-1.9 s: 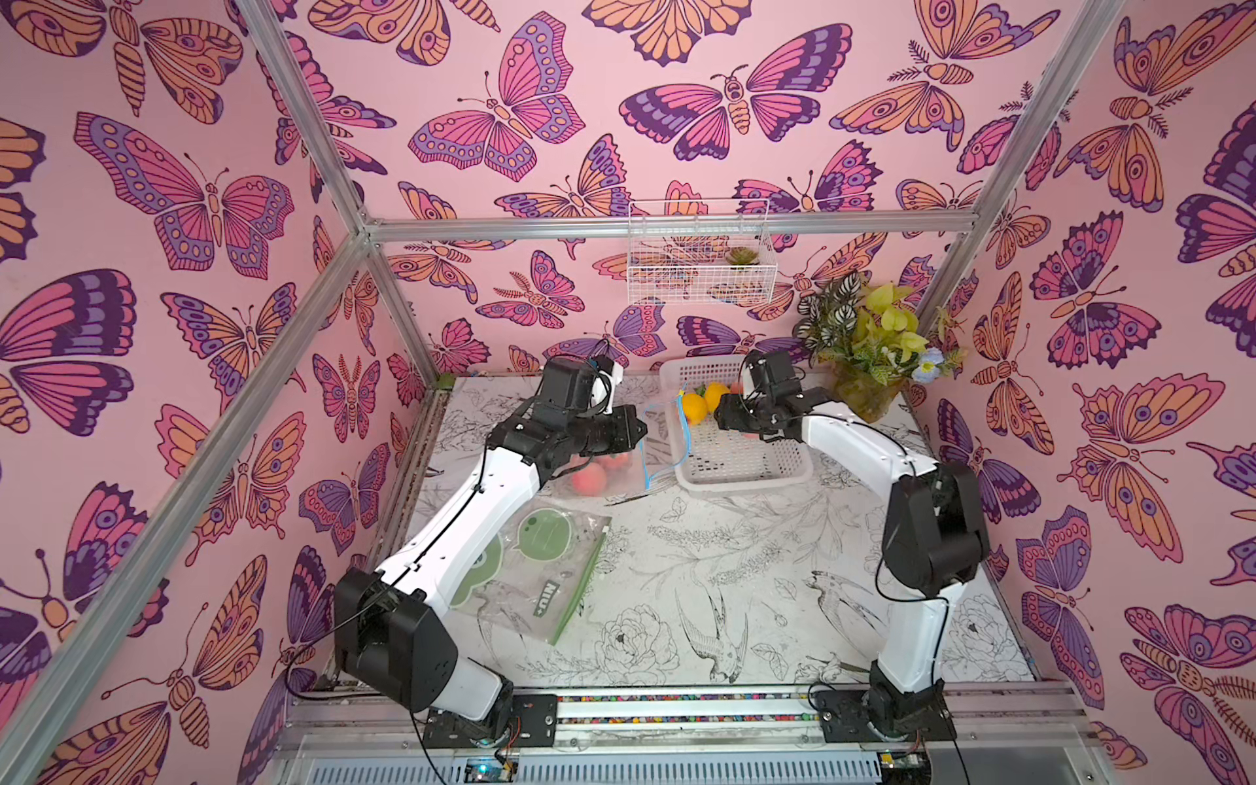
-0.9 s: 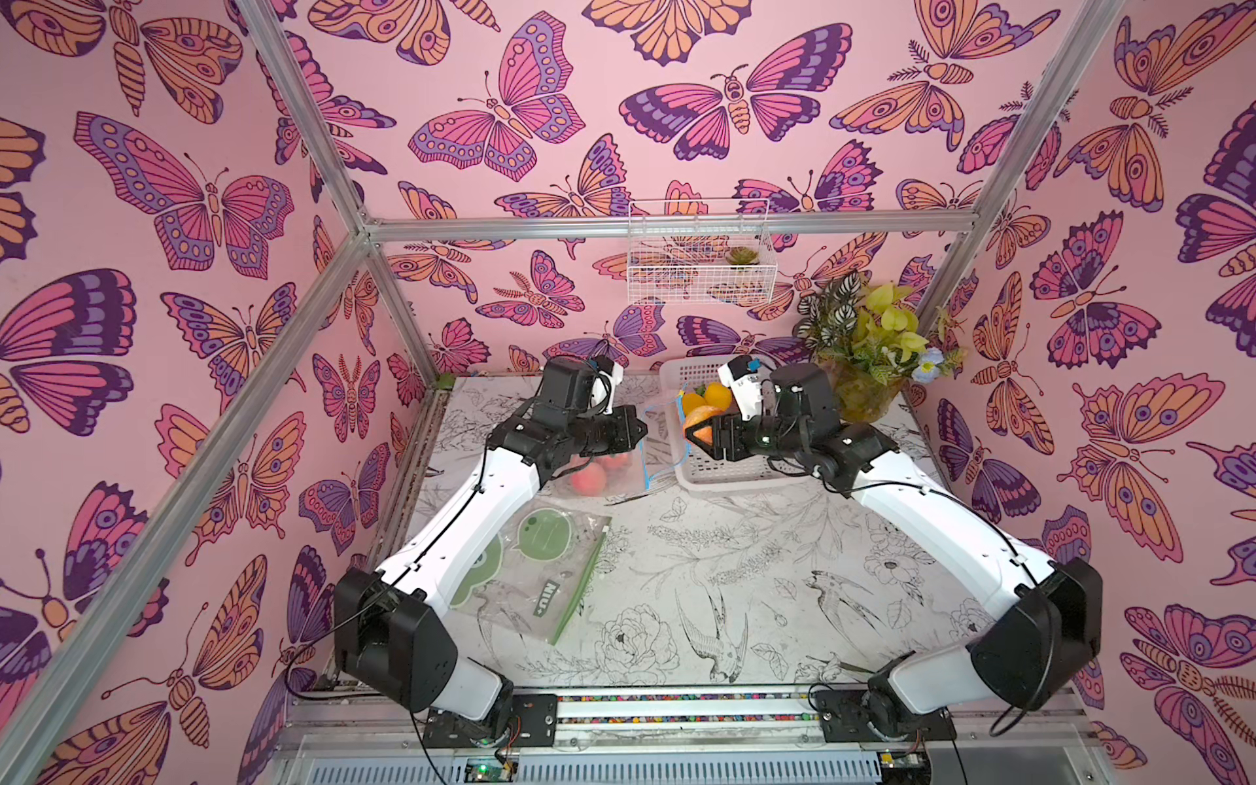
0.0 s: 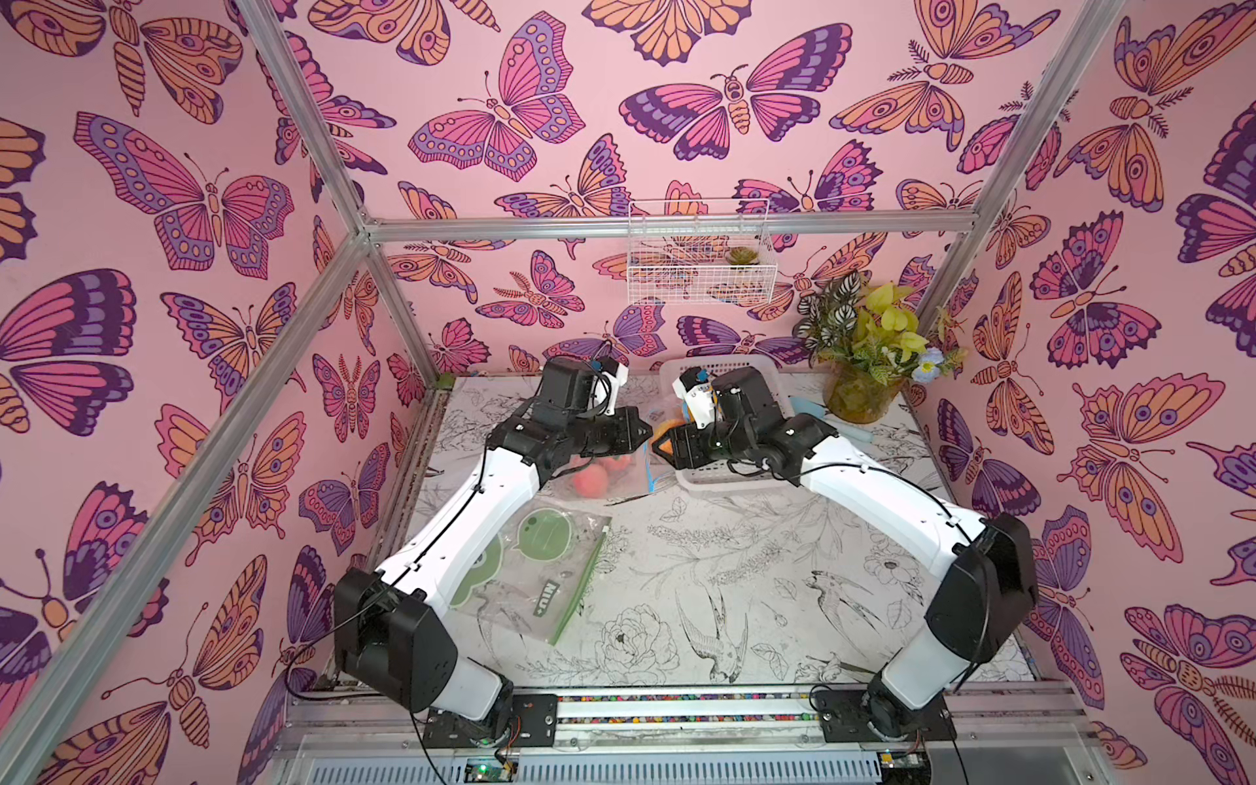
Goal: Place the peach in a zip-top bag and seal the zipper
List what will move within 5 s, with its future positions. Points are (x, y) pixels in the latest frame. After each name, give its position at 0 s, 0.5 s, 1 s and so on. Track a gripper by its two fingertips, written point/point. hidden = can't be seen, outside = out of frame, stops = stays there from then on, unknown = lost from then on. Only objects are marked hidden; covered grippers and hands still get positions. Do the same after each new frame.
orange-red peach: (665, 436) (620, 469) (621, 470) (626, 473) (636, 481) (642, 487) stops
clear bag with blue zipper: (616, 453) (616, 455) (619, 457) (623, 459) (632, 466) (638, 471) stops
pink peach: (587, 479) (587, 483) (588, 484) (591, 487) (599, 496) (605, 503) stops
pink peach: (616, 457) (618, 455) (625, 457) (631, 460) (640, 467) (646, 472) stops
robot's left gripper: (652, 432)/(652, 432) (651, 431)/(652, 431) (649, 431)/(649, 431) (636, 432)/(637, 432) (636, 445)/(636, 445) (636, 449)/(637, 449) (637, 449)/(638, 449) (637, 449)/(638, 450) (637, 449)/(638, 450) (632, 447)/(644, 453) (623, 391)/(652, 411)
robot's right gripper: (653, 445)/(679, 438) (650, 443)/(681, 434) (676, 423)/(709, 413) (726, 430)/(758, 425) (721, 443)/(734, 430) (708, 428)/(717, 409) (697, 428)/(703, 407) (693, 436)/(697, 413) (695, 427)/(697, 418) stops

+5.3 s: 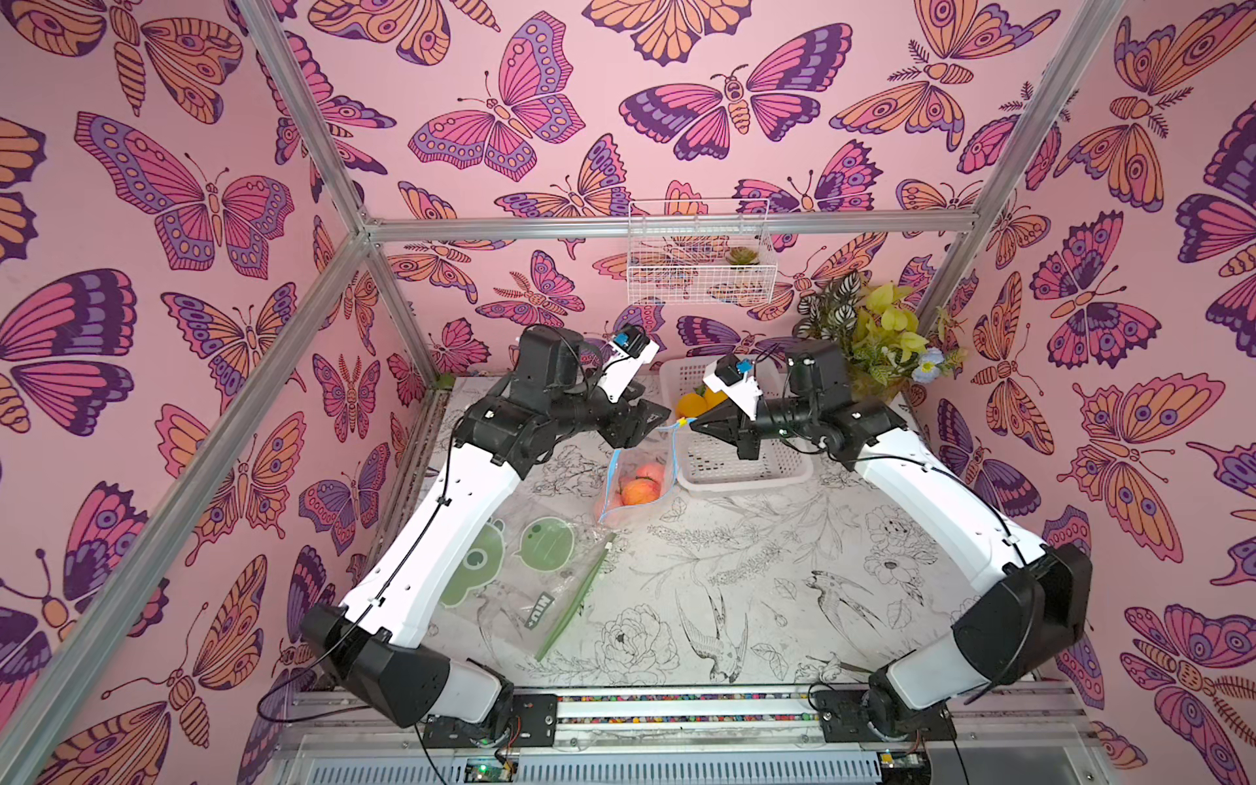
robot's left gripper: (647, 392)/(671, 415) (666, 405)/(682, 424) (673, 422)/(682, 434) (676, 426)/(681, 432) (666, 423)/(671, 429) (669, 413)/(679, 426) (677, 421)/(679, 424) (673, 418)/(676, 421) (665, 416)/(668, 419) (654, 419)/(657, 422) (644, 420)/(648, 423)
robot's right gripper: (691, 424)/(691, 424) (683, 430)/(683, 429) (682, 431)/(683, 430) (683, 430)/(683, 429) (685, 419)/(685, 418) (682, 423)/(682, 423) (681, 423)/(682, 423) (682, 416)/(682, 416) (686, 408)/(687, 407) (692, 397)/(692, 396) (697, 386)/(698, 386)

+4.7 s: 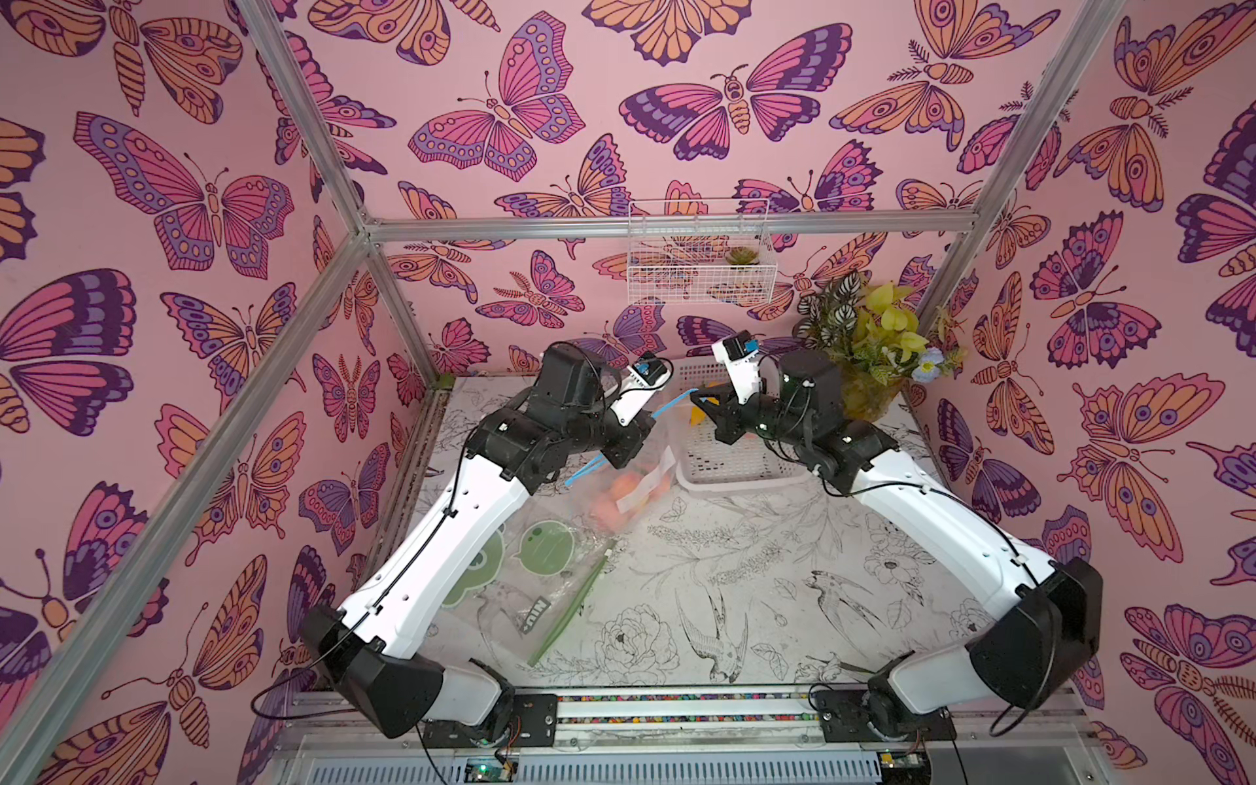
orange-red peach: (624, 483) (627, 483) (631, 482) (635, 480) (636, 480) (634, 481) (631, 476) (628, 475) (621, 472) (567, 451) (504, 426)
clear bag with blue zipper: (626, 461) (629, 460) (635, 457) (641, 455) (644, 454) (641, 454) (634, 450) (630, 448) (611, 436) (557, 410) (501, 399)
pink peach: (606, 512) (611, 514) (614, 513) (617, 512) (617, 514) (615, 511) (611, 500) (610, 497) (604, 497) (556, 475) (496, 449)
pink peach: (652, 483) (654, 481) (657, 479) (660, 476) (661, 476) (657, 476) (651, 474) (648, 471) (640, 462) (584, 432) (518, 402)
robot's left gripper: (650, 421)/(653, 424) (642, 421)/(645, 424) (625, 431)/(629, 435) (614, 442)/(618, 445) (607, 452)/(610, 456) (592, 439)/(621, 463) (617, 403)/(650, 428) (637, 412)/(645, 418) (619, 399)/(620, 400) (539, 372)/(540, 372) (476, 354)/(477, 354)
robot's right gripper: (694, 393)/(695, 393) (698, 382)/(698, 382) (700, 374)/(700, 374) (701, 370)/(702, 370) (702, 372)/(703, 371) (703, 375)/(703, 375) (695, 384)/(696, 383) (695, 384)/(695, 384) (691, 393)/(717, 378) (710, 401)/(738, 385) (713, 410)/(742, 395)

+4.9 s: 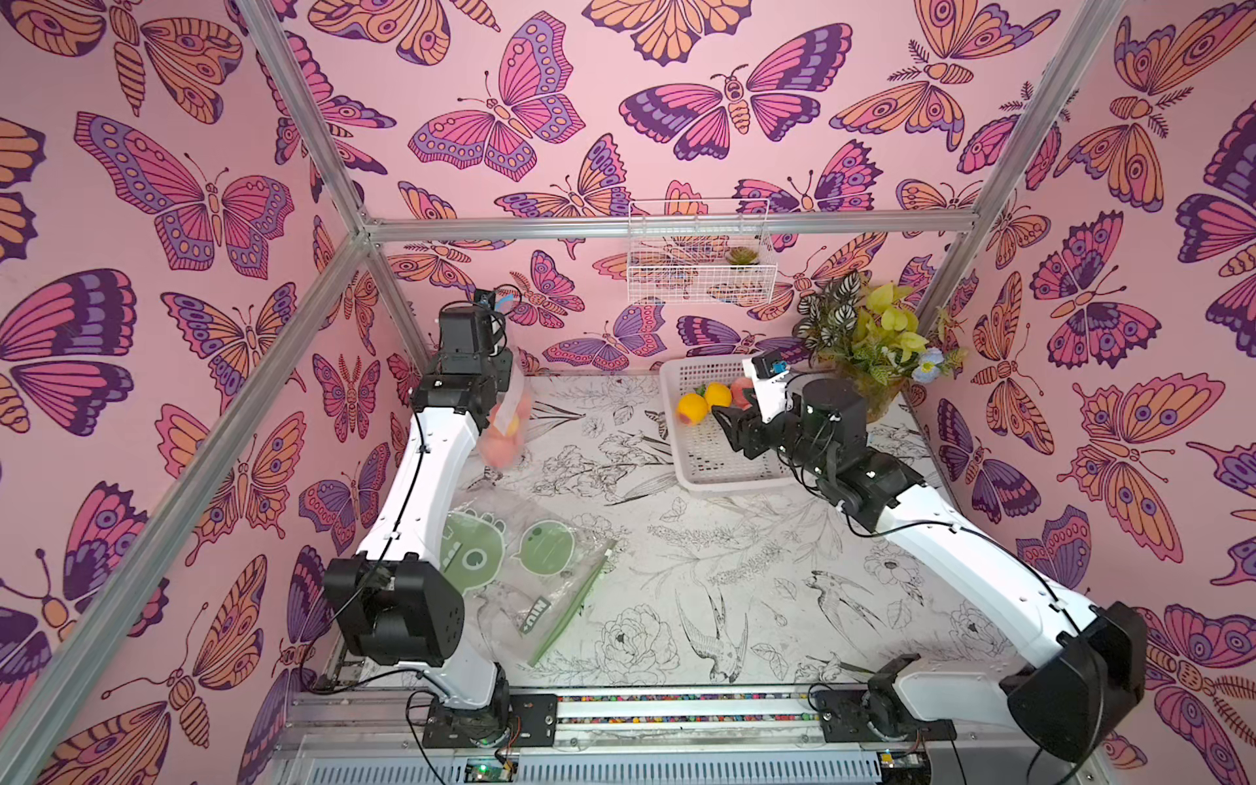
clear bag with blue zipper: (500, 394) (502, 418) (527, 420) (542, 422) stops
robot's left gripper: (480, 354)/(481, 354) (521, 393)/(522, 393) (585, 418)/(586, 418) (601, 418)/(602, 418) (604, 417)/(605, 417) (597, 416)/(605, 416) (589, 399)/(614, 396) (567, 430)/(595, 426) (569, 496)/(600, 493) (569, 560)/(602, 562) (557, 581)/(589, 588)
robot's right gripper: (714, 407)/(742, 392) (713, 414)/(742, 400) (713, 418)/(741, 405) (720, 428)/(748, 415) (725, 431)/(754, 418) (728, 435)/(758, 422) (731, 440)/(761, 427) (740, 448)/(772, 437) (754, 466)/(786, 456) (761, 476)/(794, 466) (761, 480)/(793, 470)

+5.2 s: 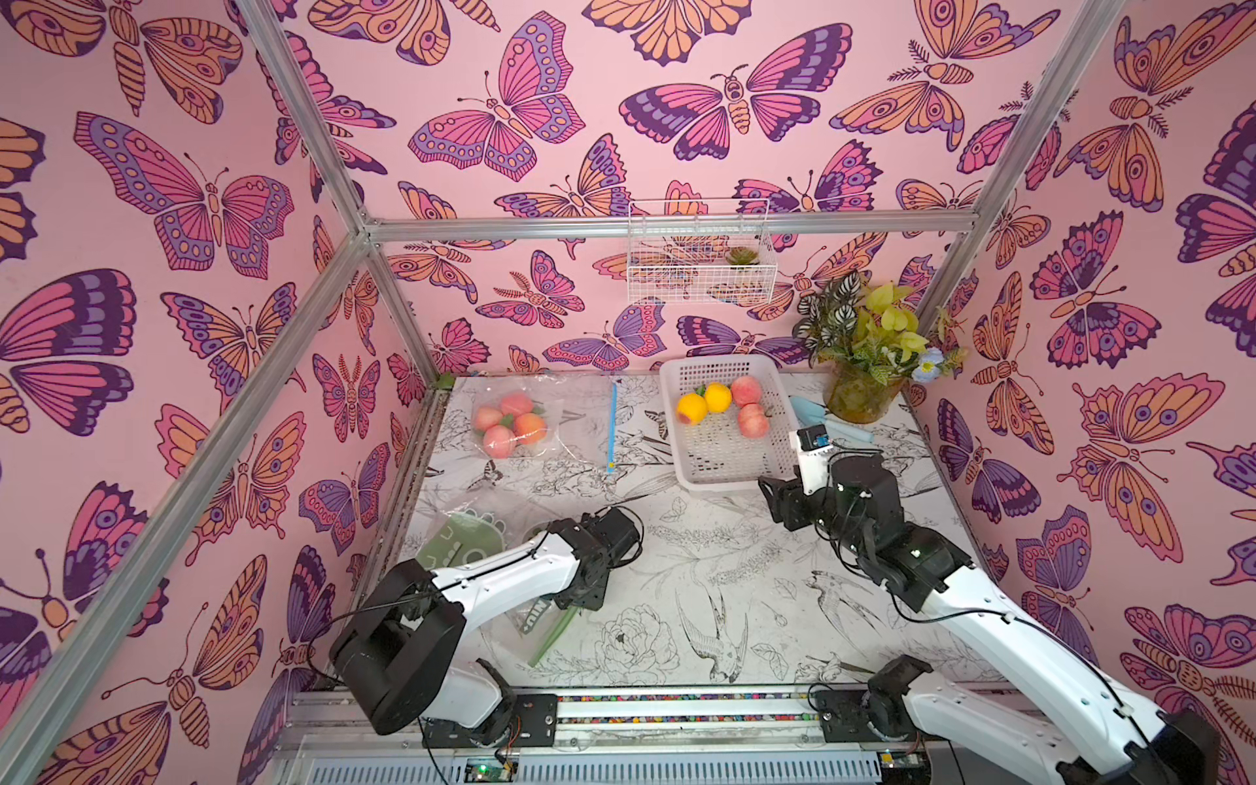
green-printed zip bag: (512, 575) (512, 571) (512, 570) (534, 560) (570, 547) (583, 542) (597, 537) (607, 526) (612, 519) (617, 512) (627, 503)
robot's left gripper: (556, 587)/(585, 594) (561, 583)/(580, 588) (571, 581)/(571, 581) (595, 550)/(596, 550) (628, 529)/(629, 529) (637, 523)/(638, 523) (642, 521)/(643, 521) (617, 501)/(618, 501) (631, 516)/(640, 516) (635, 529)/(639, 529) (628, 513)/(629, 513)
robot's right gripper: (760, 480)/(792, 471) (760, 480)/(792, 471) (759, 480)/(792, 471) (743, 489)/(773, 478) (678, 524)/(699, 508) (637, 522)/(654, 511) (641, 507)/(656, 501) (664, 497)/(680, 490) (653, 505)/(654, 505) (648, 501)/(648, 501) (663, 506)/(668, 506)

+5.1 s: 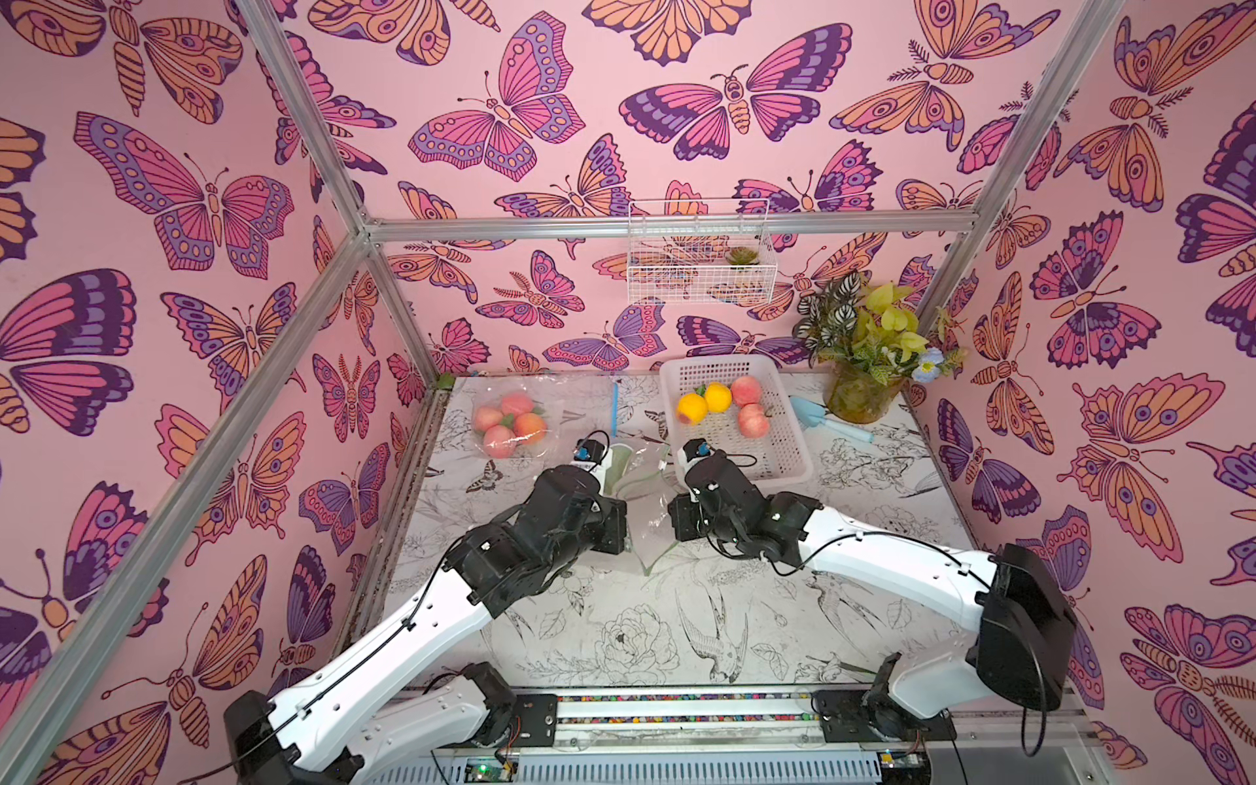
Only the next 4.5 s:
green-printed zip bag: (628, 502) (631, 492) (620, 500) (610, 508) (608, 508) stops
robot's right gripper: (667, 507)/(675, 505) (674, 494)/(690, 490) (656, 501)/(682, 491) (681, 465)/(709, 456) (707, 428)/(735, 427) (684, 419)/(713, 418) (675, 410)/(706, 409) (677, 408)/(708, 407) (680, 406)/(704, 406) (689, 413)/(713, 412)

